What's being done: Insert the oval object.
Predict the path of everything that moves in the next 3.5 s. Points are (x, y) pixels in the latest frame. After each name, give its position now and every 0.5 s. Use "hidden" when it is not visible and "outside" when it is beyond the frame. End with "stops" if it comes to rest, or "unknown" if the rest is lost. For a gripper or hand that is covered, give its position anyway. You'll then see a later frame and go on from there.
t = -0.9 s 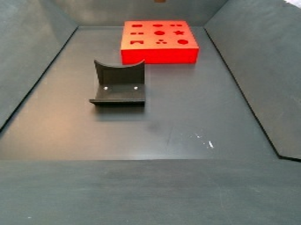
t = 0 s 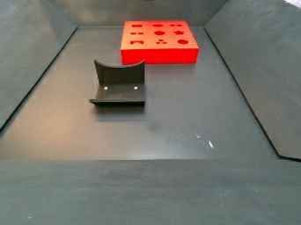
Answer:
brown oval peg: (149, 0) (152, 3) (155, 5) (159, 8) (159, 8) (160, 8) (160, 9) (159, 11)

